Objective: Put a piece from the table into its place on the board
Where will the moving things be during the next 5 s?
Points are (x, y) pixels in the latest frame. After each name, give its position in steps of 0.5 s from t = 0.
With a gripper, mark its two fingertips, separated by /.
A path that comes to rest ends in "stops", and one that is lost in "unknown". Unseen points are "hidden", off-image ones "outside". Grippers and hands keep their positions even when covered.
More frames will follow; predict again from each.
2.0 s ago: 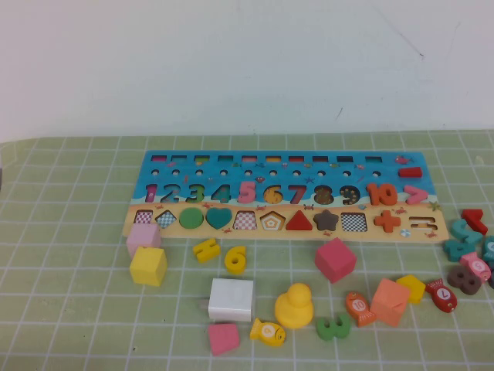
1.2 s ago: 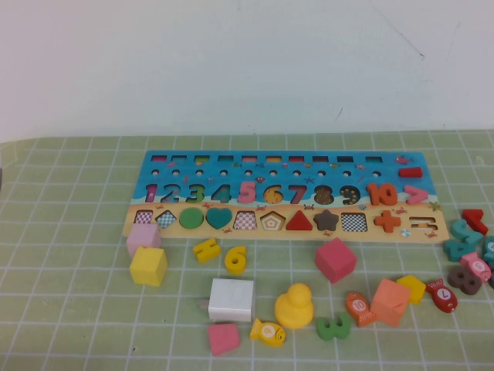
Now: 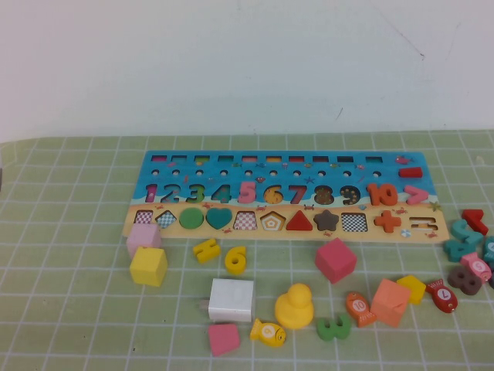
black robot gripper: outside outside outside outside (219, 245)/(234, 247) (226, 248)/(244, 254) (227, 251)/(246, 257) (225, 252)/(243, 258) (224, 255)/(243, 261) (222, 258)/(242, 266) (220, 261)/(241, 270)

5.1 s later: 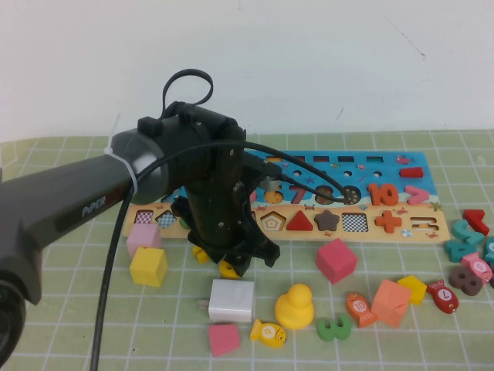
yellow number 6: (230, 265) (247, 247) (258, 237) hidden (274, 191) hidden (273, 192) stops
black robot gripper: (220, 261)/(241, 271) (238, 243)/(258, 250) (254, 217)/(273, 222) (267, 180)/(286, 185) (265, 187)/(283, 192) (266, 182)/(284, 187) (265, 192)/(283, 196) (264, 192)/(283, 197) (263, 182)/(283, 187) (262, 164)/(282, 169) (262, 153)/(281, 158)

